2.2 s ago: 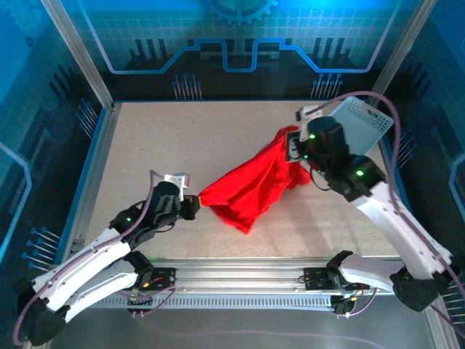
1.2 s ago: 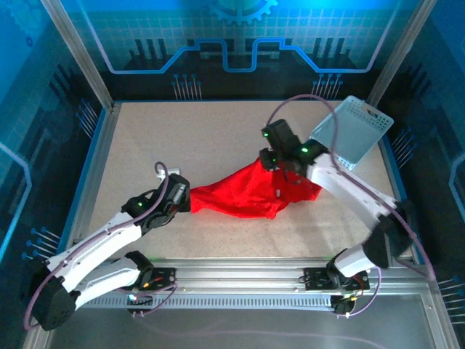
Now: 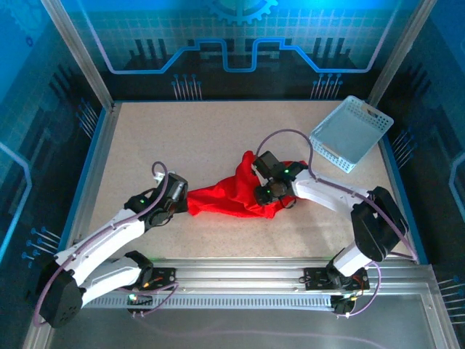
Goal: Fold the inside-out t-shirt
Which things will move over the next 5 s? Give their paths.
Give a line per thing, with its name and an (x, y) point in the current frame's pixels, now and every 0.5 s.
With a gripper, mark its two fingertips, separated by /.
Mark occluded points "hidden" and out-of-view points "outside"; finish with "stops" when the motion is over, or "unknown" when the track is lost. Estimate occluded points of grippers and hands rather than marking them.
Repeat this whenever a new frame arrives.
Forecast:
red t-shirt: (252, 190) (258, 181) (271, 167) (272, 203) (272, 202) (272, 202) (272, 201) (272, 201) (269, 194) (265, 186) (260, 197)
robot's left gripper: (177, 199)/(177, 198) (175, 184)/(176, 184) (184, 153)/(184, 153) (196, 195)/(197, 195) (188, 190)/(200, 188) (199, 198)/(207, 195) (201, 199)/(207, 196) (202, 196)/(202, 196) (192, 175)/(193, 175) (174, 173)/(174, 173) (167, 192)/(167, 192)
robot's right gripper: (260, 198)/(268, 195) (278, 156)/(279, 155) (313, 115)/(313, 115) (282, 169)/(282, 169) (278, 155)/(279, 155) (278, 155)/(278, 155) (278, 157)/(278, 157) (278, 159)/(278, 159) (288, 142)/(289, 141) (299, 141)/(300, 141) (268, 159)/(268, 158)

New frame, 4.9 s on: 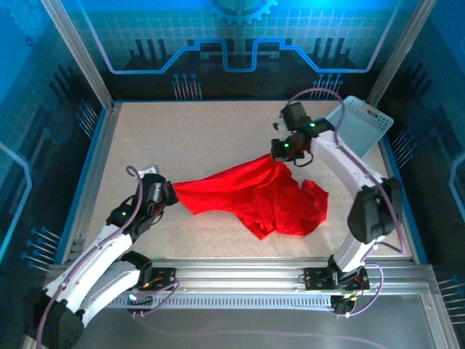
red t-shirt: (262, 198) (254, 195) (253, 198) (253, 201) (253, 201) (253, 201) (253, 200) (250, 174) (230, 184) (227, 190) (228, 190)
robot's left gripper: (169, 187)/(169, 187) (163, 198)/(164, 197) (149, 203)/(163, 194) (197, 164)/(217, 162) (214, 172)/(229, 176) (219, 177)/(225, 179) (215, 177)/(215, 177) (181, 137)/(182, 136) (167, 135)/(168, 134) (168, 150)/(168, 150) (168, 151)/(169, 151)
robot's right gripper: (275, 157)/(275, 157) (253, 144)/(255, 144) (266, 145)/(279, 143) (286, 181)/(304, 181) (290, 188)/(309, 190) (287, 190)/(302, 192) (300, 185)/(300, 185) (316, 148)/(317, 148) (277, 161)/(279, 161) (265, 168)/(276, 165) (269, 184)/(281, 181)

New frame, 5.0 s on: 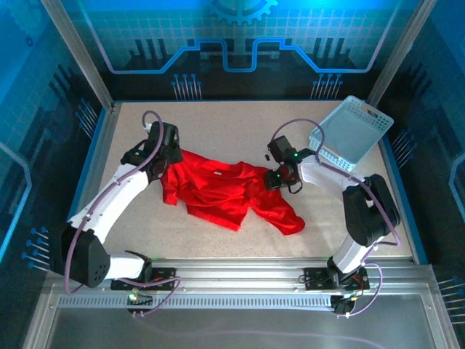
red t-shirt: (228, 190) (228, 190) (225, 170) (227, 158) (235, 163) (242, 165) (239, 144) (243, 142) (253, 153) (251, 162) (246, 174)
robot's left gripper: (168, 151)/(169, 151) (169, 151)/(169, 151) (161, 144)/(162, 143) (120, 100)/(120, 100) (153, 82)/(154, 82) (150, 105)/(150, 105) (178, 116)/(179, 116) (139, 89)/(139, 89) (152, 86)/(152, 86) (131, 121)/(131, 121) (150, 95)/(150, 95)
robot's right gripper: (269, 184)/(281, 181) (270, 183)/(274, 182) (289, 156)/(289, 156) (332, 120)/(333, 119) (319, 110)/(320, 110) (336, 99)/(336, 99) (304, 111)/(304, 111) (334, 91)/(334, 91) (348, 85)/(348, 85) (381, 119)/(381, 119) (344, 93)/(344, 93)

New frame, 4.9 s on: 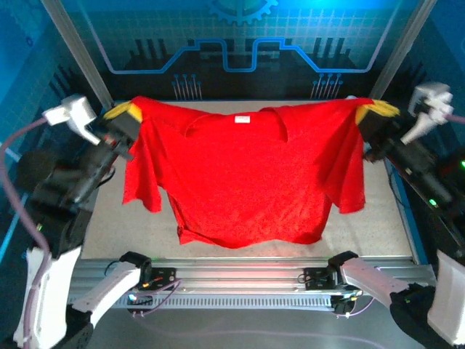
red t-shirt: (247, 169) (245, 184) (247, 189) (246, 191) (246, 191) (256, 186) stops
robot's left gripper: (137, 102)/(138, 102) (182, 117)/(182, 117) (192, 113)/(210, 109) (172, 181)/(192, 174) (189, 209)/(202, 205) (196, 212)/(204, 210) (196, 209)/(206, 205) (200, 207)/(207, 205) (200, 209)/(202, 208) stops
robot's right gripper: (361, 102)/(361, 102) (294, 120)/(294, 120) (295, 117)/(309, 119) (250, 147)/(267, 143) (238, 176)/(253, 173) (264, 169)/(280, 172) (249, 170)/(266, 169) (233, 178)/(248, 174) (231, 178)/(246, 174) (237, 173)/(252, 171) (241, 170)/(255, 169)

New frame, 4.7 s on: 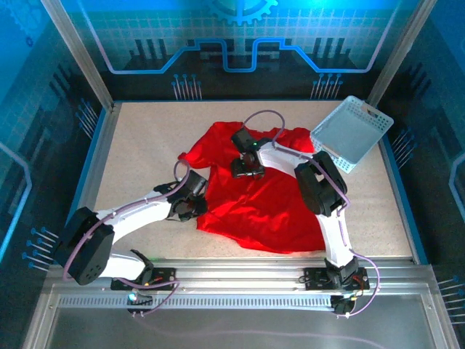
red t-shirt: (256, 187) (260, 185) (259, 183) (251, 181) (242, 178) (232, 175) (224, 172) (222, 171) (224, 172) (219, 171) (220, 170)
robot's left gripper: (199, 210)/(201, 210) (196, 211)/(198, 210) (190, 213)/(191, 213) (172, 194)/(172, 194) (155, 194)/(156, 194) (144, 167)/(144, 167) (144, 151)/(157, 137) (189, 217)/(208, 212) (197, 226)/(202, 225) (172, 190)/(174, 189) (153, 204)/(168, 194)
robot's right gripper: (237, 173)/(252, 171) (246, 166)/(260, 165) (251, 163)/(266, 164) (255, 163)/(270, 164) (268, 175)/(286, 174) (239, 215)/(256, 210) (237, 181)/(255, 177) (264, 161)/(280, 162) (273, 172)/(288, 174) (246, 197)/(263, 197) (253, 179)/(270, 179)

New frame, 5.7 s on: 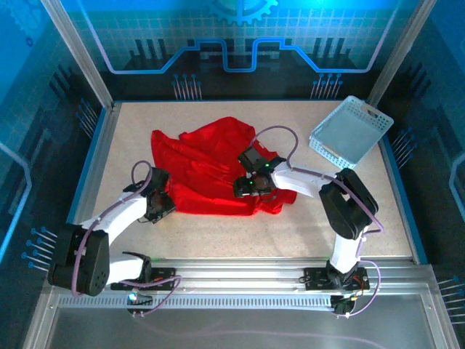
red t-shirt: (220, 170) (222, 169) (224, 163) (225, 161) (224, 162) (222, 162) stops
robot's left gripper: (160, 215)/(169, 209) (163, 214)/(167, 211) (163, 202)/(163, 202) (159, 188)/(160, 188) (155, 189)/(156, 189) (155, 189)/(155, 189) (153, 189)/(153, 188) (146, 175)/(147, 175) (151, 181)/(151, 181) stops
robot's right gripper: (239, 192)/(255, 191) (251, 186)/(267, 188) (259, 177)/(275, 180) (271, 170)/(288, 172) (298, 193)/(308, 197) (289, 184)/(297, 186) (292, 181)/(293, 181) (301, 168)/(301, 168) (275, 158)/(285, 159) (275, 154)/(284, 156) (276, 156)/(277, 156)

